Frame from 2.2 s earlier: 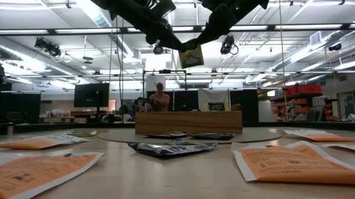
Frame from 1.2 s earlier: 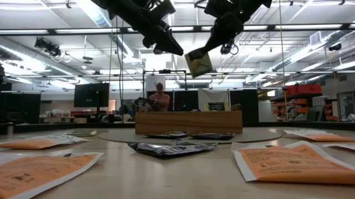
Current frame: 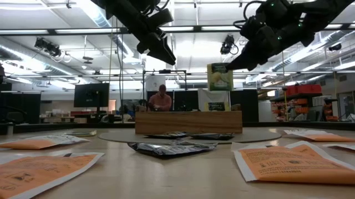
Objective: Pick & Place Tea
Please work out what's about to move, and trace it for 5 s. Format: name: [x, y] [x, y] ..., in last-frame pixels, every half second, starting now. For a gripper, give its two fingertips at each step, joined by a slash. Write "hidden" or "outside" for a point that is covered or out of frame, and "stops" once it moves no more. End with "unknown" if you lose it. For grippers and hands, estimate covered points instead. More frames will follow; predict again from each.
yellow-green tea bag: [220, 77] [219, 90] [218, 103] [217, 113] [217, 113] [217, 113] [217, 113] [217, 112] [216, 111] [214, 108] [214, 97]
robot's right gripper: [227, 68]/[227, 68] [222, 88]/[222, 88] [223, 92]/[223, 92] [223, 92]/[222, 93] [220, 89]/[219, 90] [217, 97]/[217, 98] [217, 97]/[216, 98] [217, 97]/[216, 98] [218, 98]/[218, 99] [215, 96]/[215, 96] [215, 88]/[215, 88]

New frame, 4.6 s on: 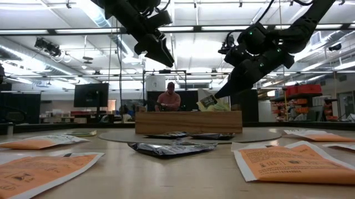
yellow-green tea bag: [214, 108] [214, 94] [218, 79] [216, 86] [216, 96] [216, 102] [216, 105] [219, 112] stops
robot's left gripper: [174, 63]/[173, 66] [174, 63]/[173, 66] [176, 61]/[174, 64] [176, 61]/[174, 64] [176, 61]/[174, 64] [176, 61]/[174, 64] [176, 61]/[174, 64] [176, 61]/[174, 64] [175, 62]/[173, 65] [175, 63]/[173, 65] [179, 59]/[179, 59]
robot's right gripper: [215, 97]/[215, 97] [217, 82]/[217, 82] [228, 66]/[228, 66] [224, 75]/[224, 75] [222, 87]/[222, 87] [223, 92]/[223, 92] [223, 92]/[223, 92] [223, 93]/[223, 94] [223, 91]/[224, 93] [225, 84]/[225, 86] [226, 84]/[225, 85]

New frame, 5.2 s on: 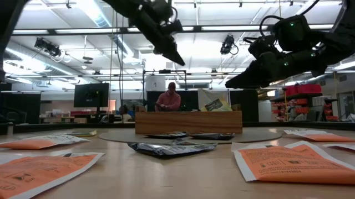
robot's left gripper: [184, 66]/[184, 66] [179, 107]/[177, 108] [182, 109]/[181, 109] [179, 121]/[178, 120] [178, 125]/[178, 124] [171, 129]/[170, 126] [167, 128]/[167, 127] [166, 126]/[166, 126] [176, 115]/[176, 114] [165, 115]/[166, 113] [167, 109]/[169, 107]
robot's right gripper: [226, 85]/[226, 86] [231, 90]/[229, 92] [231, 90]/[229, 92] [232, 89]/[230, 91] [232, 89]/[230, 91] [232, 87]/[229, 89] [232, 87]/[229, 89] [232, 86]/[229, 88] [230, 83]/[227, 85] [227, 83]/[224, 86] [226, 85]/[224, 87]

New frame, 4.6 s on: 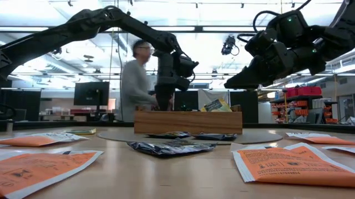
robot's left gripper: [163, 115]/[164, 113] [170, 108]/[174, 106] [185, 104]/[191, 104] [173, 106]/[181, 107] [174, 110]/[186, 109] [174, 111]/[189, 109] [174, 127]/[189, 124] [168, 128]/[181, 124] [166, 128]/[178, 122] [149, 124]/[157, 122] [149, 102]/[153, 100]
robot's right gripper: [227, 83]/[224, 86] [226, 85]/[224, 87] [230, 87]/[227, 90] [235, 76]/[232, 83] [214, 57]/[213, 66] [221, 69]/[220, 76] [221, 70]/[221, 76] [221, 69]/[220, 75] [221, 69]/[220, 75] [219, 66]/[218, 72] [219, 66]/[217, 70]

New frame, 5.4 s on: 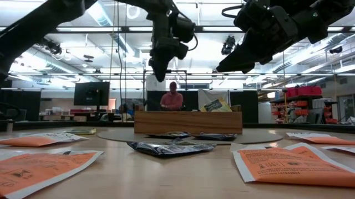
yellow-green tea bag: [80, 132] [80, 132] [80, 132] [80, 132] [80, 132] [80, 132] [81, 132] [82, 130] [85, 125] [89, 120] [102, 105]
robot's left gripper: [159, 82]/[161, 80] [163, 72]/[164, 69] [108, 114]/[108, 113] [100, 116]/[100, 115] [92, 121]/[92, 120] [78, 130]/[75, 129] [77, 131]/[71, 128] [78, 138]/[72, 136] [76, 138]/[75, 138] [82, 131]/[82, 131] [106, 104]/[105, 104]
robot's right gripper: [221, 65]/[217, 69] [222, 64]/[218, 68] [220, 61]/[216, 65] [220, 60]/[215, 64] [218, 59]/[215, 64] [216, 64]/[213, 68] [216, 64]/[213, 68] [216, 64]/[214, 68] [216, 64]/[213, 68] [213, 62]/[211, 66] [205, 58]/[205, 62]

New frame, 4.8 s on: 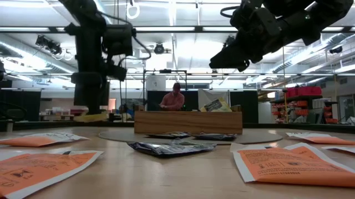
yellow-green tea bag: [90, 117] [118, 87] [139, 66] [145, 62] [147, 61] [148, 61] [150, 64] [161, 69] [179, 73] [202, 80] [215, 83]
robot's left gripper: [95, 116]/[95, 116] [123, 83]/[123, 83] [143, 63]/[143, 63] [147, 60]/[147, 60] [148, 59]/[148, 59] [149, 58]/[149, 58] [149, 57]/[149, 59] [143, 52]/[144, 63] [134, 54]/[136, 66] stops
robot's right gripper: [211, 62]/[209, 66] [199, 45]/[200, 49] [179, 33]/[181, 36] [158, 45]/[162, 51] [152, 49]/[155, 54] [153, 51]/[153, 52] [154, 52]/[154, 52] [156, 54]/[156, 54] [184, 59]/[184, 59] [214, 67]/[214, 67] [217, 75]/[217, 75]

